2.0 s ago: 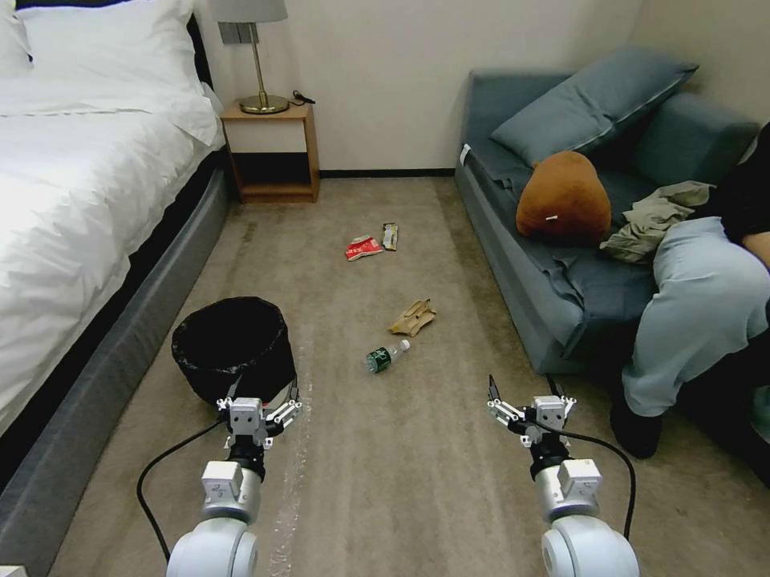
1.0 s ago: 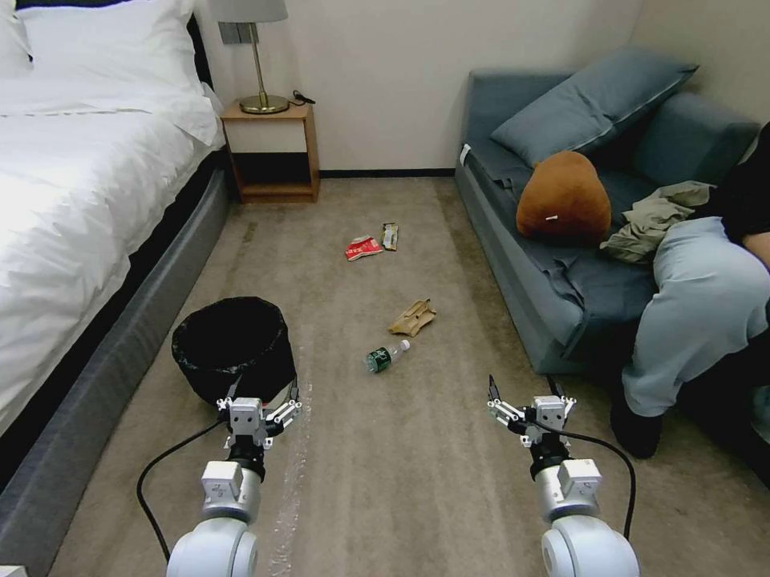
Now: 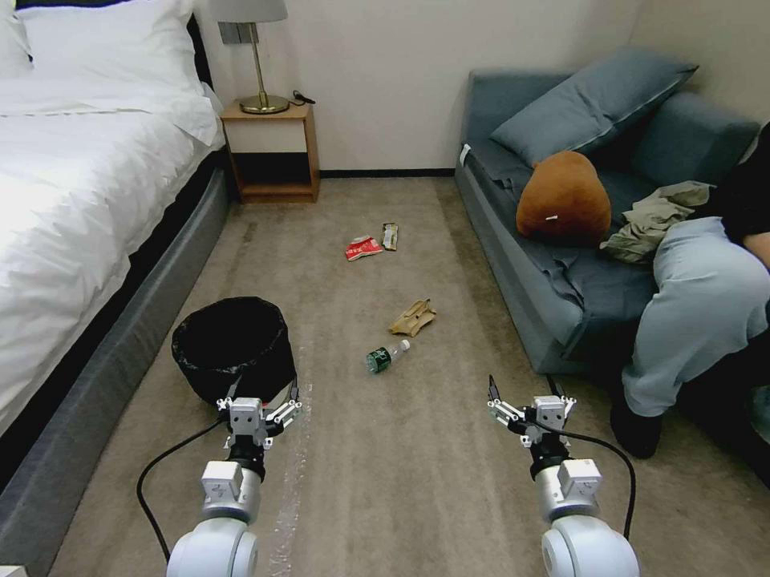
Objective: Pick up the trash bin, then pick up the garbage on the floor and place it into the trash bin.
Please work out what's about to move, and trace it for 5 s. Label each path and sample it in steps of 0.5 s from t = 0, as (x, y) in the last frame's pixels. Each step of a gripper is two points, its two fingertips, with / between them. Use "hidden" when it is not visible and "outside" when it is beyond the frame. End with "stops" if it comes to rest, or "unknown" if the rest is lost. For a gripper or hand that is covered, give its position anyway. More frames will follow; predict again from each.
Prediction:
robot's left gripper: (242, 381)/(297, 383) (212, 362)/(266, 360) (117, 298)/(177, 286) (124, 301)/(181, 290) (112, 301)/(166, 289) (118, 328)/(167, 313) (109, 353)/(160, 336) (131, 352)/(179, 337) (151, 351)/(195, 337) (153, 364)/(196, 351) (167, 362)/(194, 353)
robot's right gripper: (547, 378)/(492, 379) (560, 378)/(504, 378) (614, 384)/(554, 376) (604, 388)/(546, 380) (602, 389)/(543, 383) (598, 389)/(540, 383) (577, 386)/(521, 382) (574, 385)/(518, 382) (574, 386)/(518, 383) (570, 388)/(514, 385) (566, 389)/(511, 387)

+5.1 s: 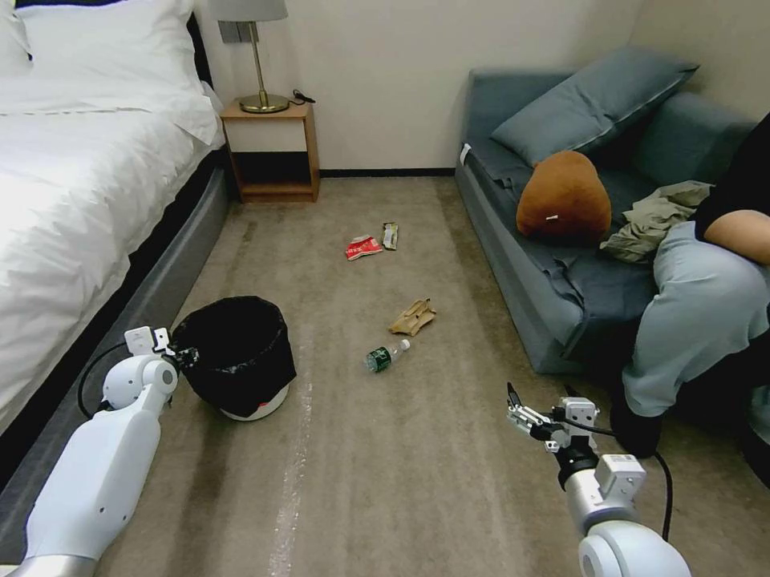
trash bin with black liner: (235, 357) (231, 360) (224, 362) (215, 357) (210, 346) (207, 338) stops
plastic bottle with green label: (387, 356) (387, 356) (387, 356) (387, 356) (387, 356) (387, 356) (387, 356) (387, 356) (387, 357) (387, 369) (387, 382)
crumpled brown paper bag: (413, 317) (413, 317) (413, 317) (413, 317) (413, 317) (413, 317) (413, 317) (413, 317) (413, 319) (415, 328) (415, 339)
robot's left gripper: (170, 361)/(192, 355) (177, 363)/(181, 361) (168, 354)/(171, 354) (161, 337)/(164, 337) (142, 326)/(146, 325) (138, 313)/(141, 313) (149, 316)/(153, 316) stops
robot's right gripper: (567, 388)/(511, 386) (564, 388)/(508, 387) (562, 390)/(506, 389) (559, 388)/(504, 386) (554, 384)/(499, 384) (555, 382)/(500, 382) (564, 380)/(510, 378) (558, 380)/(505, 380) (552, 382)/(500, 382) stops

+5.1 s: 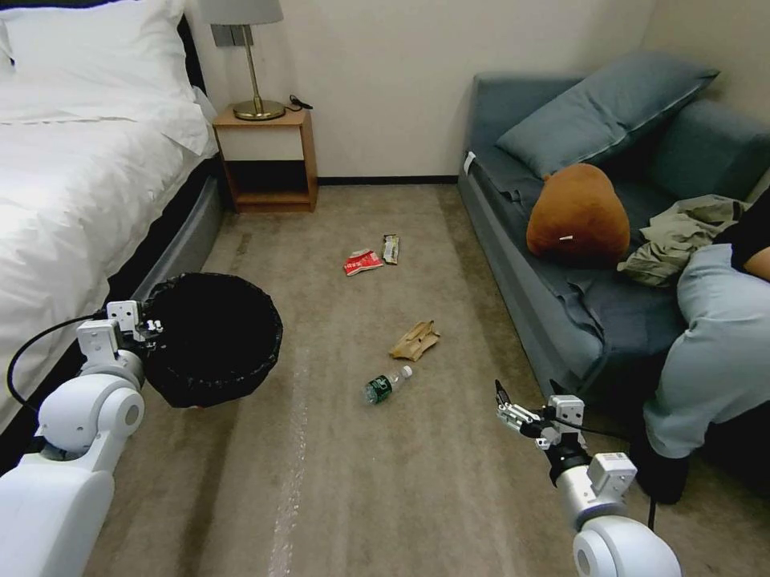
trash bin with black liner: (212, 339) (209, 340) (209, 340) (207, 340) (207, 339) (207, 339) (211, 345) (211, 355) (213, 361) stops
plastic bottle with green label: (386, 386) (389, 400) (389, 418) (387, 441) (388, 463) (387, 489) (386, 513) stops
crumpled brown paper bag: (415, 341) (417, 353) (419, 368) (419, 385) (421, 402) (422, 421) (422, 439) stops
robot's left gripper: (150, 316)/(153, 316) (148, 317)/(151, 317) (148, 317)/(151, 316) (144, 317)/(148, 317) (144, 315)/(147, 315) (144, 315)/(148, 315) (148, 320)/(152, 320) (151, 330)/(154, 330) stops
robot's right gripper: (551, 384)/(498, 384) (547, 383)/(495, 384) (544, 383)/(493, 384) (542, 385)/(490, 386) (541, 386)/(489, 388) (534, 385)/(483, 388) (512, 382)/(465, 391) (487, 381)/(453, 413) (444, 387)/(434, 434) (408, 413)/(416, 461) (384, 457)/(404, 504)

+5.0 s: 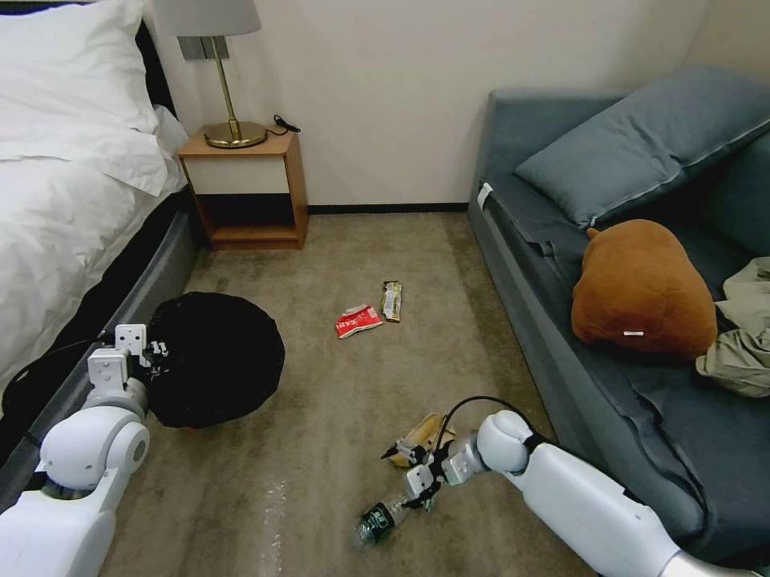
trash bin with black liner: (215, 359) (217, 364) (214, 363) (214, 364) (213, 365) (223, 368) (240, 371) (242, 371) (236, 371) stops
plastic bottle with green label: (386, 516) (386, 516) (384, 513) (387, 496) (391, 478) (401, 426) (407, 352) (298, 323) (243, 332) (230, 358) (222, 385)
robot's left gripper: (153, 335)/(156, 335) (154, 339)/(157, 339) (151, 338)/(155, 338) (151, 335)/(154, 335) (149, 337)/(153, 336) (153, 346)/(157, 346) (185, 346)/(188, 346) (186, 343)/(190, 343) (175, 347)/(179, 347) stops
robot's right gripper: (384, 457)/(404, 504) (368, 478)/(395, 518) (372, 478)/(402, 514) (377, 493)/(394, 511) (387, 489)/(391, 494) (416, 423)/(419, 428) (413, 337)/(415, 343) (346, 309)/(348, 316) (258, 321)/(260, 328) (244, 335)/(249, 350) (256, 312)/(268, 353)

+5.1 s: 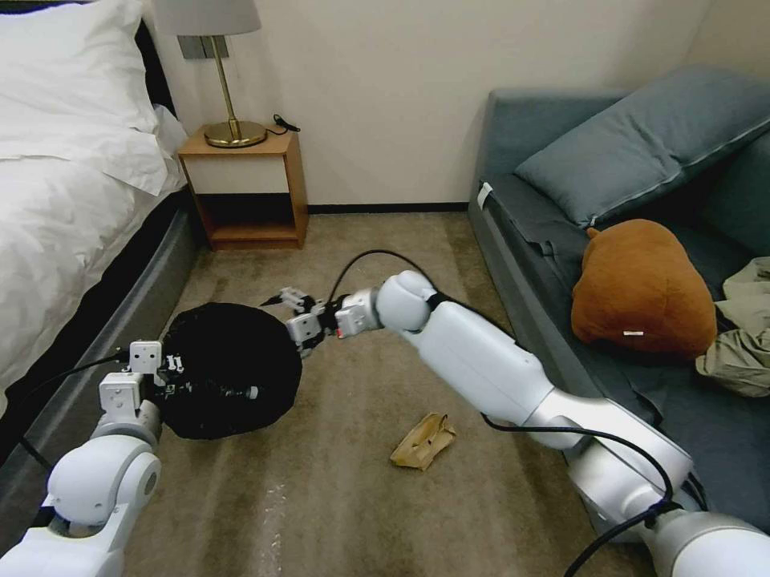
trash bin with black liner: (230, 370) (223, 370) (224, 371) (228, 372) (235, 373) (240, 373) (243, 372) (245, 371) (251, 370) (267, 364) (271, 361)
plastic bottle with green label: (220, 391) (215, 391) (216, 391) (219, 393) (226, 395) (231, 395) (233, 394) (236, 393) (243, 391) (257, 383) (261, 379)
crumpled brown paper bag: (422, 441) (422, 441) (422, 441) (422, 441) (422, 441) (422, 438) (420, 431) (419, 424) (413, 347) (371, 299) (335, 320)
robot's left gripper: (168, 346)/(172, 346) (160, 347)/(164, 347) (162, 347)/(165, 347) (167, 348)/(170, 348) (177, 347)/(181, 348) (182, 349)/(185, 349) (188, 347)/(192, 347) (187, 347)/(191, 347) (196, 344)/(199, 345) (210, 338)/(213, 339) (222, 337)/(225, 337)
robot's right gripper: (269, 303)/(283, 349) (348, 318)/(363, 360) (390, 372)/(408, 409) (411, 398)/(432, 434) (421, 408)/(441, 445) (423, 415)/(437, 445) (435, 436)/(439, 446) (435, 416)/(436, 416) (426, 335)/(426, 335) (392, 301)/(392, 301) (300, 317)/(300, 317)

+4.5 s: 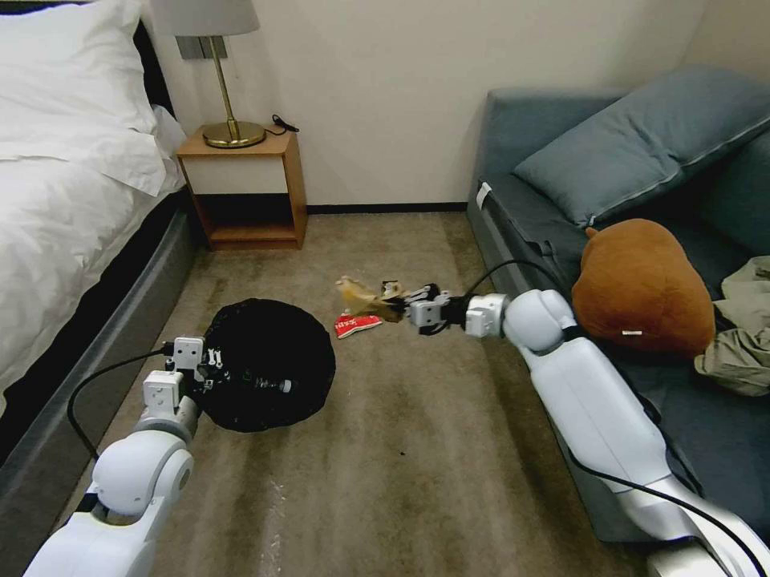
trash bin with black liner: (267, 364) (271, 361) (275, 358) (270, 352) (252, 342) (244, 340) (241, 345) (238, 351) stops
crumpled brown paper bag: (371, 299) (335, 320) (298, 341) (269, 354) (249, 354) (242, 354) (239, 360) (236, 365) stops
robot's left gripper: (210, 338)/(213, 339) (222, 337)/(225, 337) (223, 330)/(226, 331) (217, 328)/(221, 328) (194, 318)/(197, 318) (187, 317)/(190, 317) (184, 322)/(187, 322) (183, 329)/(186, 329) stops
robot's right gripper: (392, 301)/(392, 301) (300, 317)/(300, 317) (286, 330)/(286, 330) (300, 298)/(289, 327) (378, 286)/(346, 317) (429, 331)/(394, 345) (441, 349)/(406, 361) stops

